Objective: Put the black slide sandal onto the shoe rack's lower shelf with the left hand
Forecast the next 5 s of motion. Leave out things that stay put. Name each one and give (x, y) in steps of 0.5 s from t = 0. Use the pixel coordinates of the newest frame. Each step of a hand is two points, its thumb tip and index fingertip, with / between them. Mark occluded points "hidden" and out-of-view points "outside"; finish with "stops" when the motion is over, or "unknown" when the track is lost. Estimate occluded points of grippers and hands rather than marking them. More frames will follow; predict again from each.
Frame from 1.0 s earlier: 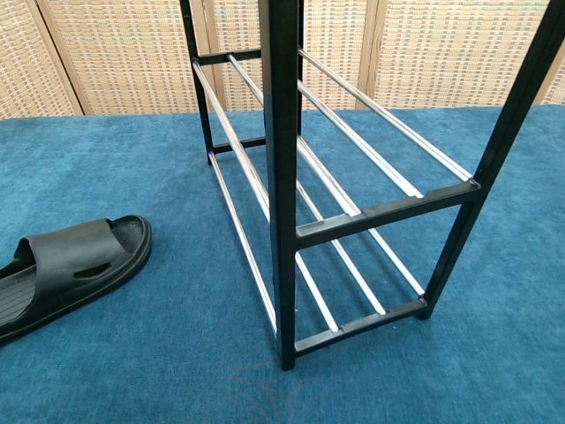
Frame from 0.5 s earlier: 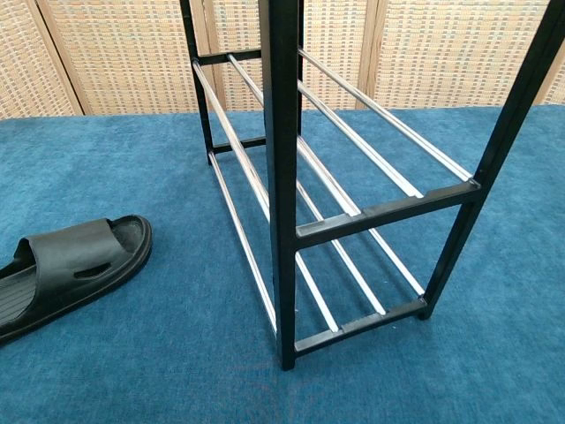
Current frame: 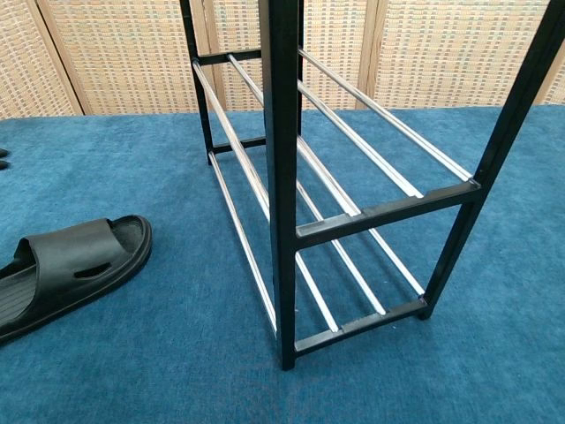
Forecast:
black slide sandal: (46, 280) (46, 280) (47, 287) (49, 299) (50, 299) (50, 299) (50, 299) (52, 293) (56, 281) (55, 253) (109, 205)
five-fingered robot hand: (0, 177)/(9, 153) (42, 188)/(90, 167) (89, 210)/(144, 192) (89, 252)/(159, 198) (43, 297)/(97, 187) (0, 314)/(17, 205) outside (5, 328)/(40, 238) (19, 322)/(51, 241) (25, 297)/(46, 218) (85, 244)/(96, 172)

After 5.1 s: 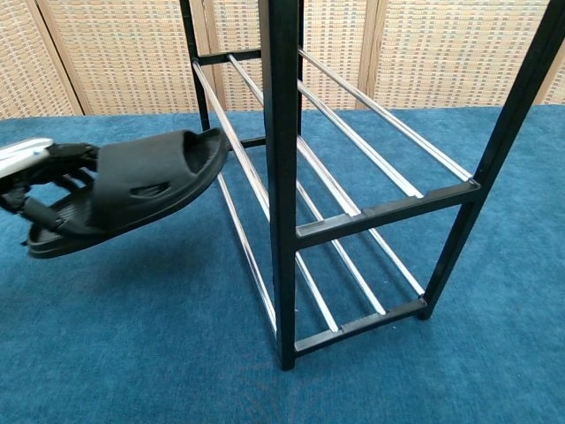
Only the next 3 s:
black slide sandal: (128, 194) (196, 193) (238, 184) (252, 184) (263, 189) (268, 195) (269, 195)
five-fingered robot hand: (104, 231)/(115, 163) (179, 227)/(188, 169) (229, 215)/(224, 157) (242, 215)/(237, 155) (251, 220)/(248, 148) (248, 220)/(251, 146) (212, 220)/(220, 141)

